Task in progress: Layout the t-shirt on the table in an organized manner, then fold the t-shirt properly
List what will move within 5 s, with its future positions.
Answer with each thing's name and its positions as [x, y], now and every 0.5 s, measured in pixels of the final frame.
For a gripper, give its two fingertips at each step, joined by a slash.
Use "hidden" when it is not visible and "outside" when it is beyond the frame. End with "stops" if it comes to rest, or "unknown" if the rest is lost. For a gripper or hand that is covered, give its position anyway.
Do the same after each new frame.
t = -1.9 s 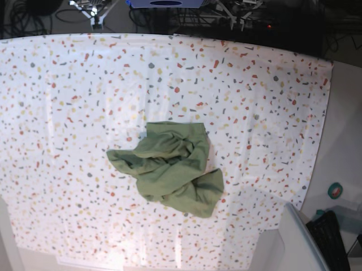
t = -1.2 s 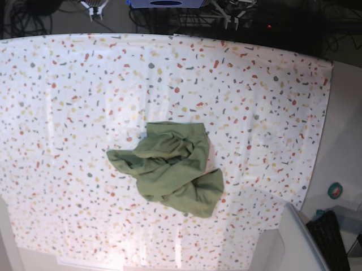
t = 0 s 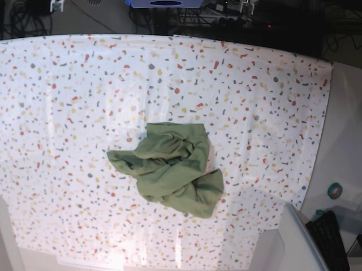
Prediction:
green t-shirt: [173, 168] [173, 168] [173, 168] [173, 168] [173, 168] [167, 160] [157, 148] [149, 137] [146, 151] [142, 168] [146, 159]
robot's left gripper: [237, 0]/[237, 0] [247, 8]/[247, 8] [248, 64]/[248, 64] [293, 98]/[285, 100] [307, 79]/[300, 82] [305, 89]/[298, 92] [271, 112]/[252, 117] [215, 146]/[196, 149] [222, 160]/[221, 160] [250, 226]/[249, 226] [264, 121]/[264, 121]
robot's right gripper: outside [59, 5]/[58, 5] [71, 89]/[70, 89] [141, 130]/[121, 133] [156, 137]/[136, 141] [145, 152]/[143, 152] [117, 117]/[116, 117] [111, 115]/[109, 115] [74, 127]/[72, 127] [26, 204]/[25, 204] [45, 130]/[43, 130]

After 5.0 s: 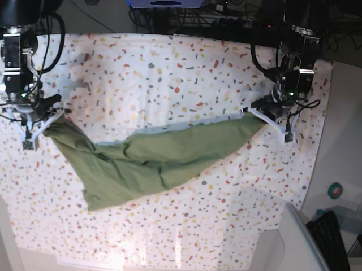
green t-shirt: [146, 159] [154, 170] [159, 179] [159, 187] [159, 189] [158, 185] [171, 172] [189, 157] [198, 148] [197, 145] [197, 142]
robot's left gripper: [264, 121]/[264, 121] [285, 158]/[284, 159] [266, 223]/[265, 224] [282, 197]/[255, 210] [236, 143]/[210, 149] [200, 158]/[198, 158] [212, 208]/[210, 208] [273, 138]/[271, 139] [271, 112]/[270, 112] [274, 108]/[273, 108] [272, 108]/[271, 108]
robot's right gripper: [45, 130]/[43, 130] [42, 145]/[41, 144] [28, 211]/[27, 211] [29, 199]/[11, 193] [55, 155]/[36, 151] [54, 144]/[36, 140] [55, 142]/[37, 138] [77, 169]/[58, 166] [98, 175]/[79, 172] [90, 159]/[73, 155] [79, 149]/[79, 149]

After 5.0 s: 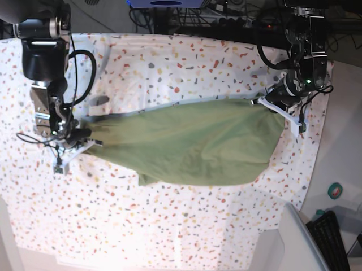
green t-shirt: [197, 142] [183, 149] [177, 153] [183, 149] [188, 147] [183, 142] [153, 156] [119, 180] [133, 152] [134, 153] [132, 156]
robot's left gripper: [272, 108]/[271, 108] [261, 153]/[259, 153] [229, 178]/[227, 178] [255, 131]/[253, 132] [255, 123]/[253, 123] [253, 119]/[251, 119] [253, 177]/[251, 177] [215, 258]/[213, 258] [237, 147]/[235, 147] [219, 162]/[217, 162] [245, 166]/[217, 171]
robot's right gripper: [79, 149]/[79, 149] [52, 153]/[52, 153] [37, 179]/[37, 179] [96, 134]/[76, 129] [94, 114]/[74, 108] [95, 109]/[94, 109] [58, 147]/[57, 147] outside [29, 144]/[28, 144] [34, 148]/[33, 147] [25, 133]/[8, 128]

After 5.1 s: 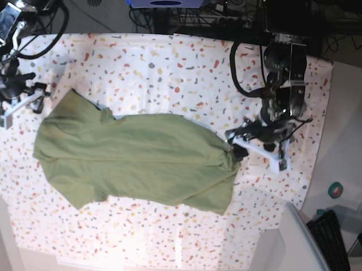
green t-shirt: [132, 156] [132, 156] [132, 156] [132, 156] [130, 156] [129, 156] [127, 168] [126, 179] [99, 231] [127, 166] [126, 164]
robot's left gripper: [261, 152]/[234, 159] [277, 116]/[256, 119] [265, 115]/[245, 120] [242, 142]/[223, 147] [237, 143]/[217, 145] [220, 154]/[211, 156] [248, 146]/[246, 146] [234, 216]/[232, 216] outside [209, 140]/[207, 140] [216, 165]/[182, 160]
robot's right gripper: [36, 117]/[19, 111] [58, 113]/[44, 105] [72, 108]/[71, 107] [72, 107]/[72, 107] [65, 105]/[65, 105] [65, 105]/[64, 105] [55, 108]/[54, 107] [28, 187]/[27, 187] outside [38, 117]/[38, 117] [39, 115]/[39, 115]

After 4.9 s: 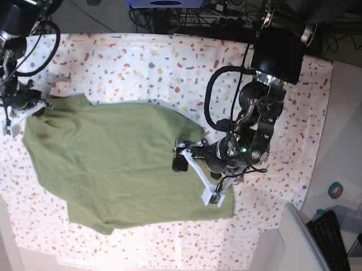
green t-shirt: [126, 164] [126, 164] [126, 164] [133, 163] [135, 160] [119, 158] [118, 158] [117, 158] [117, 158] [117, 158] [122, 157]
robot's left gripper: [211, 171]/[177, 164] [232, 112]/[213, 110] [235, 137]/[211, 138] [225, 140]/[223, 140] [191, 162]/[189, 161] [151, 155]/[150, 154] [213, 168]/[185, 160] [198, 142]/[181, 134] [196, 146]/[179, 140] [184, 145]/[168, 138] [191, 149]/[190, 149]
robot's right gripper: [39, 115]/[39, 115] [39, 116]/[39, 115] [40, 112]/[39, 112] [41, 112]/[40, 112] [49, 117]/[49, 117] [51, 116]/[50, 116] [48, 114]/[48, 114] stops

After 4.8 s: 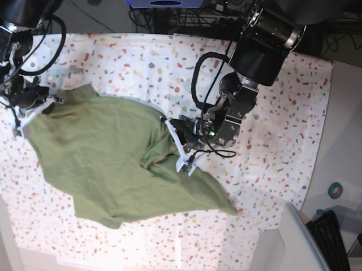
green t-shirt: [117, 158] [127, 156] [136, 154] [139, 151] [140, 150] [140, 150] [143, 150] [144, 150] [144, 150] [144, 150] [143, 155]
robot's left gripper: [178, 138]/[175, 137] [230, 160]/[229, 160] [262, 109]/[261, 109] [286, 91]/[253, 90] [279, 89]/[252, 90] [256, 136]/[256, 136] [253, 131]/[253, 131] [252, 158]/[252, 157] [278, 105]/[257, 110] [266, 104]/[244, 111] [245, 97]/[244, 98]
robot's right gripper: [49, 113]/[48, 113] [42, 128]/[41, 128] [45, 109]/[45, 109] [47, 100]/[46, 100] stops

